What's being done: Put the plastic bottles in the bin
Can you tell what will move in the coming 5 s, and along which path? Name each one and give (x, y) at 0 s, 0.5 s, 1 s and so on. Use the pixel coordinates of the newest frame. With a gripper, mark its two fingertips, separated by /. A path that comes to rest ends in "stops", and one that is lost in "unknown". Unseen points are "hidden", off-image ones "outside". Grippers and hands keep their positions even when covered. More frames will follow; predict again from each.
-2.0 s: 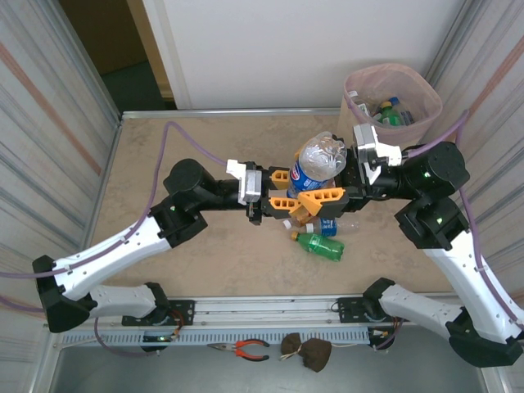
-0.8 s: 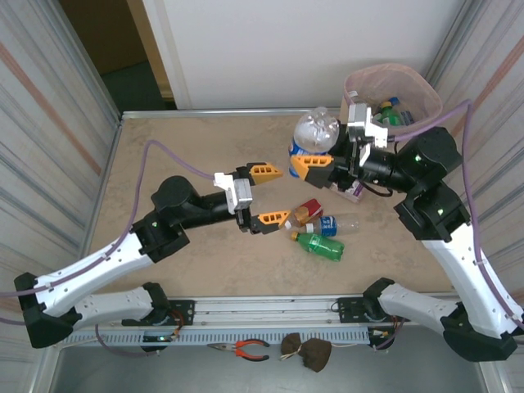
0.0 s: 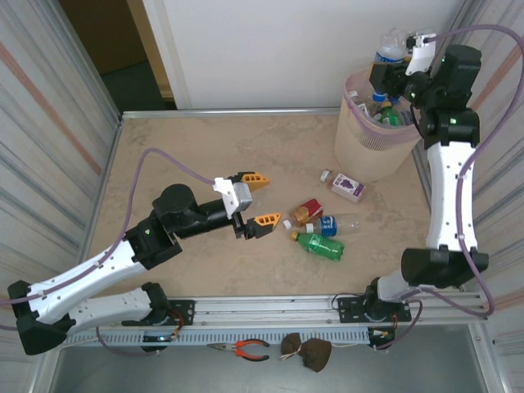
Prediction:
clear Pepsi bottle with blue cap: (387, 64) (400, 75) (390, 95) (391, 102) (394, 108) (396, 112) stops
robot's left gripper: (270, 183)/(281, 213) (278, 191)/(287, 219) (279, 189)/(288, 217) (282, 190)/(292, 216) (286, 188)/(296, 213) (285, 185)/(295, 209) (285, 182)/(297, 201) (288, 188)/(300, 206) (296, 193)/(306, 208) (301, 198)/(311, 213) (298, 206)/(307, 219)
robot's right gripper: (374, 65)/(389, 63) (391, 77)/(406, 75) (391, 108)/(405, 105) (393, 115)/(410, 111) (385, 120)/(409, 116) (386, 113)/(413, 107) (388, 110)/(415, 109) (380, 130)/(405, 134) (374, 147)/(397, 152) (373, 151)/(397, 155) (372, 151)/(396, 155)

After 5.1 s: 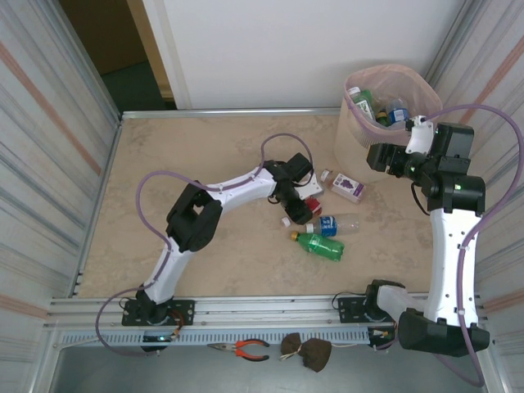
bottle with red and gold label: (304, 210) (301, 206) (299, 205) (299, 201) (303, 179) (309, 153) (312, 156) (316, 158) (322, 153) (328, 142) (339, 129)
robot's left gripper: (298, 206)/(307, 218) (292, 200)/(304, 213) (291, 204)/(303, 217) (292, 204)/(302, 215) (296, 178)/(307, 190) (311, 152)/(318, 166) (318, 152)/(317, 173) (326, 162)/(322, 187) (327, 160)/(323, 186) (324, 150)/(321, 185) (296, 151)/(299, 189)
robot's right gripper: (372, 151)/(396, 155) (372, 152)/(396, 155) (371, 152)/(395, 155) (371, 151)/(394, 154) (363, 145)/(385, 146) (346, 144)/(363, 132) (329, 161)/(340, 130) (314, 167)/(319, 139) (312, 168)/(315, 144) (311, 164)/(315, 143) (335, 119)/(348, 105)

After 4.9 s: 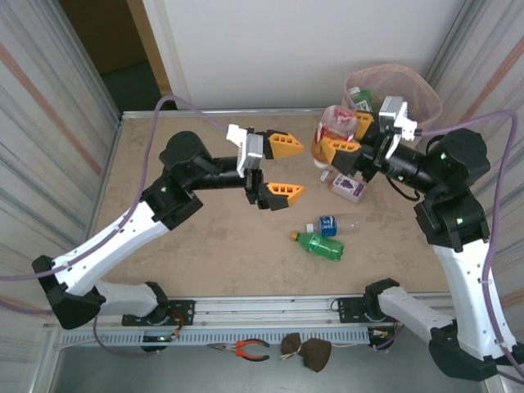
clear Pepsi bottle with blue cap: hidden hidden (397, 113) (399, 113) (401, 116) (403, 118) (404, 119) (404, 121) (404, 125) (404, 125) hidden
bottle with red and gold label: (333, 134) (360, 110) (387, 85) (391, 78) (388, 84) (390, 88) (391, 88) (394, 96) (395, 106) stops
clear bottle with green and white label: (362, 103) (362, 103) (362, 103) (362, 103) (362, 104) (362, 105) (362, 105) (364, 108) (366, 113) stops
robot's left gripper: (302, 149)/(304, 186) (287, 156)/(292, 192) (285, 157)/(291, 192) (280, 156)/(290, 188) (278, 157)/(289, 187) (272, 157)/(282, 187) (272, 159)/(282, 188) (266, 160)/(277, 189) (266, 160)/(277, 189) (276, 166)/(288, 191) (282, 175)/(295, 196)
robot's right gripper: (324, 137)/(335, 120) (383, 76)/(399, 76) (398, 68)/(414, 67) (382, 73)/(396, 65) (379, 82)/(402, 68) (377, 79)/(404, 62) (392, 47)/(406, 46) (382, 76)/(391, 76) (384, 85)/(397, 85) (390, 83)/(407, 83) (360, 121)/(380, 116)

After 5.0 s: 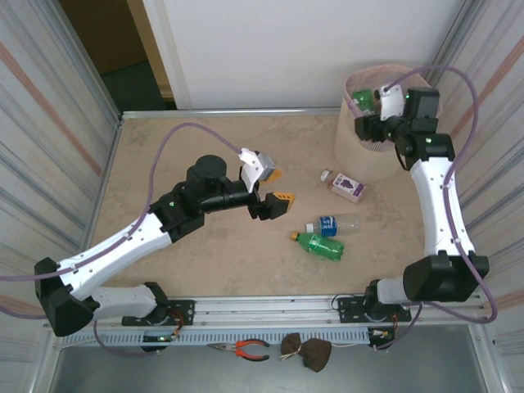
green bottle with yellow cap: (319, 246) (319, 246) (319, 246) (317, 248) (315, 250) (310, 246) (307, 217) (345, 169) (383, 121) (418, 82) (416, 105)
robot's left gripper: (282, 175)/(295, 196) (280, 174)/(294, 194) (266, 167)/(281, 186) (265, 169)/(280, 188) (265, 170)/(280, 187) (263, 169)/(277, 187) (258, 169)/(273, 186) stops
robot's right gripper: (359, 122)/(379, 117) (317, 198)/(330, 180) (318, 247)/(327, 227) (320, 255)/(329, 236) (315, 260)/(324, 243) (307, 259)/(315, 245) (293, 225)/(304, 212) (316, 165)/(330, 157) (359, 111)/(375, 108) (408, 84)/(423, 90) (407, 108)/(423, 113)

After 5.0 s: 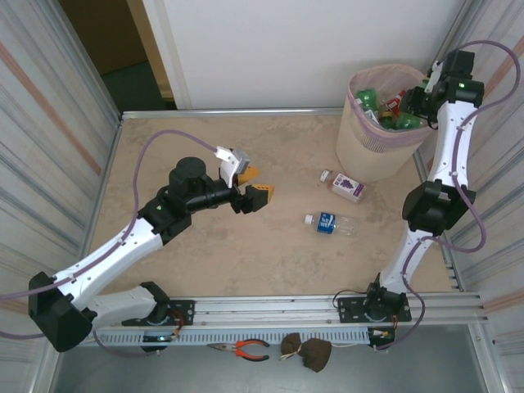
bottle with red and gold label: (400, 106) (398, 107) (397, 106) (399, 103) (406, 98) (410, 96) stops
green bottle with yellow cap: (416, 105) (409, 109) (409, 108) (407, 111) (405, 115) stops
clear bottle with green and white label: (369, 114) (372, 110) (373, 110) (372, 107) (371, 99) stops
robot's left gripper: (260, 172)/(273, 188) (257, 174)/(270, 189) (255, 173)/(269, 188) (255, 173)/(269, 187) (254, 172)/(268, 187) (253, 171)/(267, 186) (253, 171)/(266, 186) (252, 173)/(266, 188) (248, 172)/(262, 187) stops
robot's right gripper: (407, 107)/(423, 113) (397, 111)/(414, 116) (397, 102)/(423, 108) (408, 95)/(417, 97) (409, 112)/(417, 114) (411, 114)/(422, 116) (391, 95)/(402, 98) (336, 146)/(351, 136) (315, 212)/(322, 194) (307, 228)/(313, 212) (309, 232)/(314, 220)

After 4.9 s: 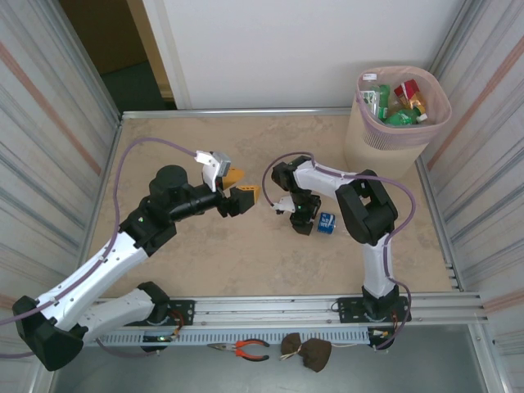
clear blue-label bottle with white cap: (332, 223) (332, 225) (338, 198) (344, 171) (372, 145) (404, 119) (429, 99) (420, 103) (413, 105) (410, 106) (408, 108)
robot's right gripper: (308, 233)/(314, 219) (310, 230)/(313, 221) (305, 209)/(310, 203) (324, 153)/(331, 149) (388, 90)/(399, 88) (432, 64)/(445, 64) (430, 69)/(443, 68) (414, 78)/(427, 76) (398, 82)/(420, 80) (406, 77)/(420, 78) (402, 87)/(414, 88)

